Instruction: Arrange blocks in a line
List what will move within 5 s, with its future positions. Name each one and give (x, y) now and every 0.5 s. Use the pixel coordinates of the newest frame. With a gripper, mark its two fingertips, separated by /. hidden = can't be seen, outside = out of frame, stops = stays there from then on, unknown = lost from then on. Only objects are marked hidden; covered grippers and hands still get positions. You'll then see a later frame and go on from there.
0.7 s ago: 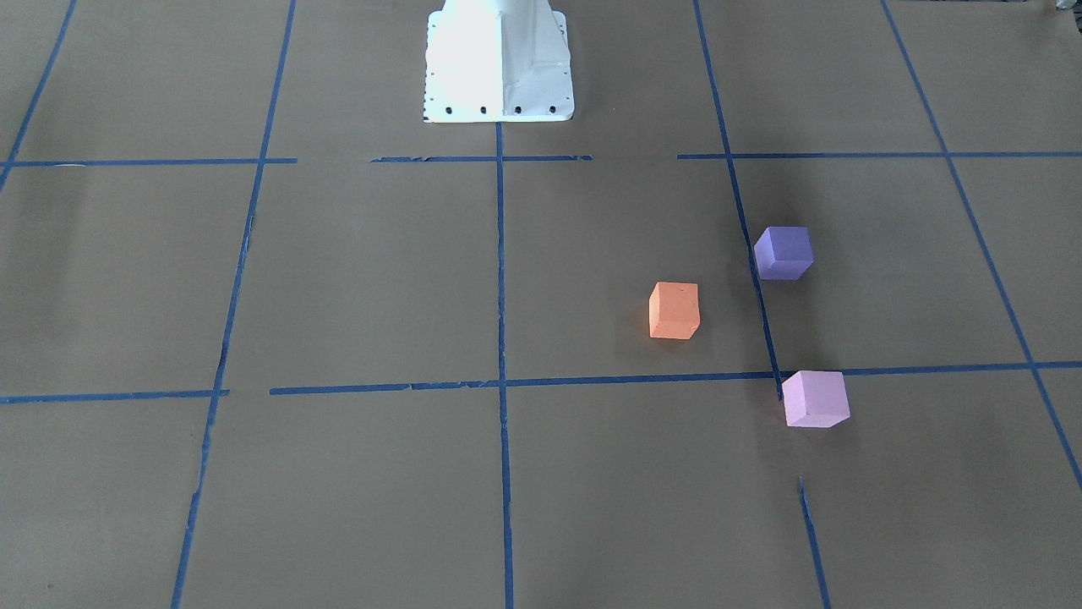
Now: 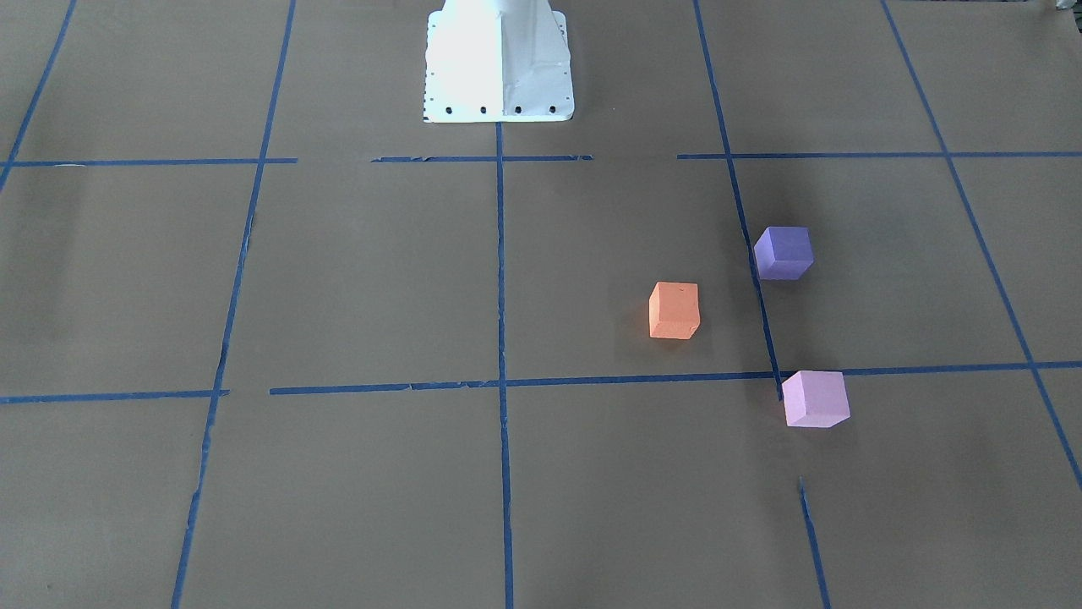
orange block: (673, 310) (673, 310) (673, 310) (673, 310) (673, 310) (673, 311) (725, 317) (789, 324) (798, 321) stops
robot's left gripper: outside outside/(1061, 284) (904, 325)/(837, 315) (739, 330)/(675, 326) (705, 329)/(646, 327) (696, 323)/(641, 321) (688, 320)/(653, 320) (789, 334)/(755, 334) (835, 328)/(802, 327) (816, 325)/(783, 325) (811, 321)/(770, 321)

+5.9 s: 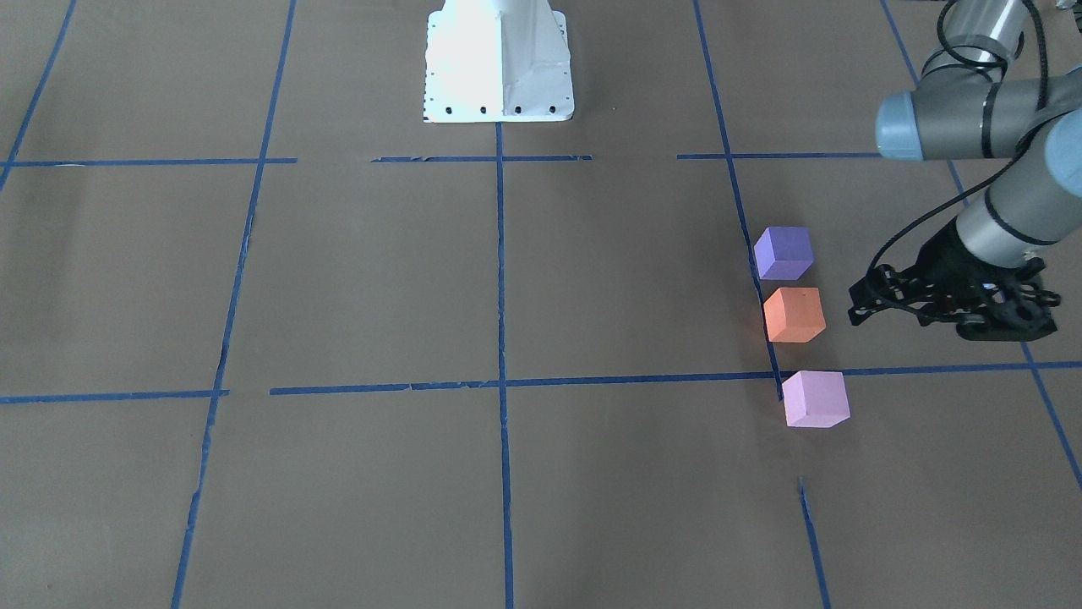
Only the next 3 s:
robot's left gripper: (917, 323)/(854, 321) outside outside stops

